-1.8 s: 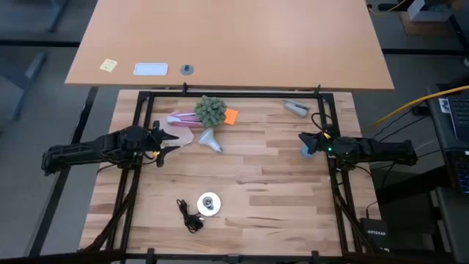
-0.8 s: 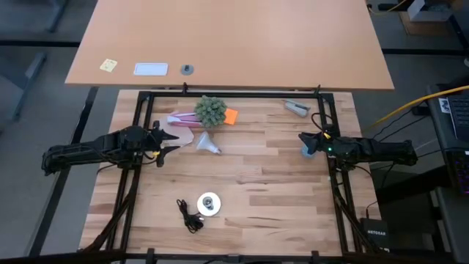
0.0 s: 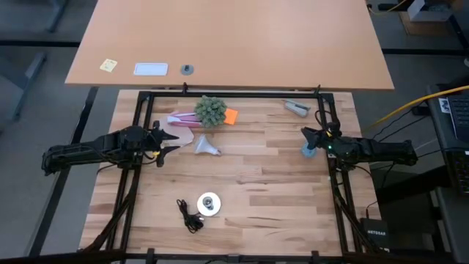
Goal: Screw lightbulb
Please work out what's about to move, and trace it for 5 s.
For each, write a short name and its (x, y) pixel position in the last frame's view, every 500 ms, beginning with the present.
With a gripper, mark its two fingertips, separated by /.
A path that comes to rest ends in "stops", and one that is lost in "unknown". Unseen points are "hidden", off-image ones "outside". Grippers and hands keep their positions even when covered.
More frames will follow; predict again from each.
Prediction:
robot's right gripper: (301, 129)/(305, 128) (297, 132)/(300, 131) (287, 141)/(287, 137) (260, 151)/(261, 146) (228, 159)/(230, 153) (215, 153)/(218, 146) (214, 148)/(216, 142) (208, 155)/(212, 146) (209, 154)/(214, 144) (209, 152)/(214, 143) (210, 153)/(213, 148)

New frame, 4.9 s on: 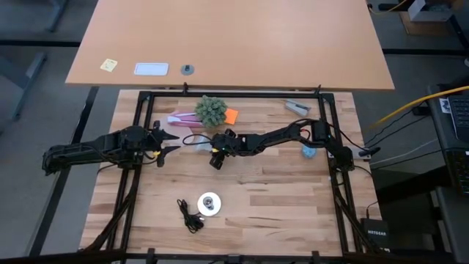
white light bulb: (206, 144) (204, 145) (203, 146) (201, 146) (199, 146) (197, 150) (191, 155) (189, 160) (189, 165) (189, 163) (187, 155)
robot's left gripper: (179, 139)/(180, 146) (179, 139)/(180, 146) (179, 139)/(180, 146) (179, 139)/(180, 146) (179, 139)/(180, 146) (179, 139)/(180, 146) (179, 139)/(180, 146) (179, 139)/(180, 146) (179, 139)/(180, 146) (181, 142)/(182, 147) (182, 158)/(180, 164)
robot's right gripper: (211, 152)/(214, 147) (208, 152)/(211, 147) (207, 154)/(210, 149) (205, 153)/(207, 148) (204, 152)/(206, 146) (203, 155)/(205, 150) (197, 164)/(197, 158) (197, 164)/(197, 159) (198, 168)/(197, 162) (197, 169)/(195, 164) (195, 164)/(192, 158)

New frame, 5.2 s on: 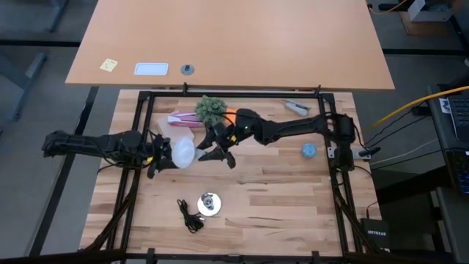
white light bulb: (187, 153) (199, 142) (202, 135) (202, 136) (203, 141) (206, 139) (223, 132) (239, 125) (230, 132) (220, 140) (214, 140)
round metal lamp socket: (209, 204) (209, 204) (209, 204) (211, 199) (219, 176) (221, 161) stops
bundled black power cord: (190, 217) (190, 217) (190, 217) (194, 213) (209, 194) (213, 180) stops
robot's left gripper: (183, 161)/(181, 167) (187, 178)/(186, 183) (197, 204)/(195, 209) (212, 209)/(211, 216) (223, 179)/(224, 186) (230, 177)/(229, 184) (224, 183)/(221, 190) (206, 161)/(204, 169) (203, 156)/(202, 164) (206, 166)/(206, 172) (212, 166)/(213, 171)
robot's right gripper: (198, 159)/(194, 152) (211, 148)/(207, 141) (213, 143)/(209, 135) (213, 143)/(209, 135) (215, 147)/(211, 140) (215, 147)/(211, 140) (220, 146)/(215, 138) (248, 132)/(242, 122) (258, 129)/(256, 120) (232, 147)/(231, 140) (222, 147)/(222, 139)

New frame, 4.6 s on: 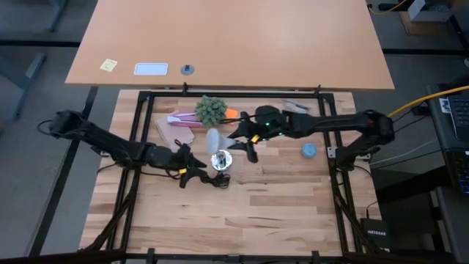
white light bulb: (218, 142) (213, 140) (211, 138) (207, 132) (207, 130) (207, 127) (206, 129) (208, 132) (209, 129) (210, 127) (212, 127)
robot's left gripper: (206, 167)/(207, 173) (214, 163)/(215, 169) (217, 153)/(217, 160) (215, 143)/(216, 150) (217, 133)/(219, 141) (217, 134)/(219, 143) (218, 136)/(220, 145) (216, 136)/(218, 145) (215, 133)/(216, 142) (217, 129)/(218, 137) (218, 130)/(219, 139)
robot's right gripper: (227, 147)/(226, 140) (222, 146)/(222, 139) (221, 145)/(221, 138) (216, 139)/(216, 132) stops

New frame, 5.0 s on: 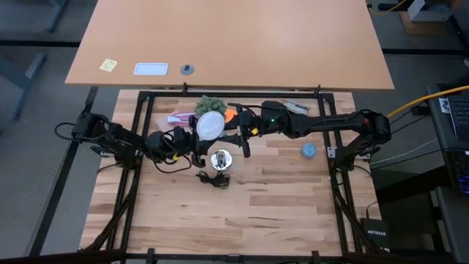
white light bulb: (212, 127) (213, 128) (216, 129) (210, 124) (204, 120) (196, 112) (191, 113) (197, 124) (216, 144) (248, 177) (256, 221)
robot's left gripper: (218, 130)/(219, 139) (218, 131)/(219, 140) (219, 131)/(219, 140) (217, 130)/(218, 139) (211, 123)/(213, 132) (200, 114)/(202, 123) (199, 117)/(200, 126) (193, 125)/(196, 135) (211, 141)/(213, 149) (219, 143)/(222, 150) (220, 146)/(222, 153)
robot's right gripper: (217, 139)/(216, 131) (217, 139)/(216, 131) (217, 142)/(216, 129) (218, 141)/(218, 128) (233, 139)/(233, 126) (272, 149)/(270, 136) (280, 158)/(275, 145) (267, 162)/(267, 152) (258, 162)/(259, 153) (245, 152)/(245, 143) (264, 181)/(257, 174)

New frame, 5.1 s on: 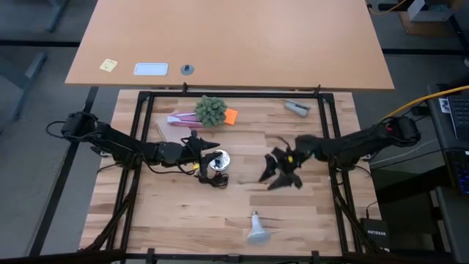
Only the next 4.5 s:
white light bulb: (257, 230) (234, 220) (234, 216) (234, 212) (234, 208) (245, 191) (245, 188) (242, 184) (241, 172) (237, 168)
robot's left gripper: (220, 146)/(222, 153) (220, 154)/(222, 162) (218, 183)/(216, 191) (216, 201)/(217, 206) (229, 217)/(230, 222) (234, 191)/(237, 196) (236, 182)/(240, 186) (236, 181)/(239, 185) (234, 174)/(238, 178) (231, 172)/(235, 176)
robot's right gripper: (266, 189)/(259, 181) (267, 202)/(263, 191) (259, 196)/(259, 186) (247, 199)/(249, 189) (247, 201)/(249, 190) (249, 205)/(250, 195) (247, 204)/(249, 194) (242, 198)/(245, 189) (242, 193)/(246, 184) (248, 183)/(253, 173)

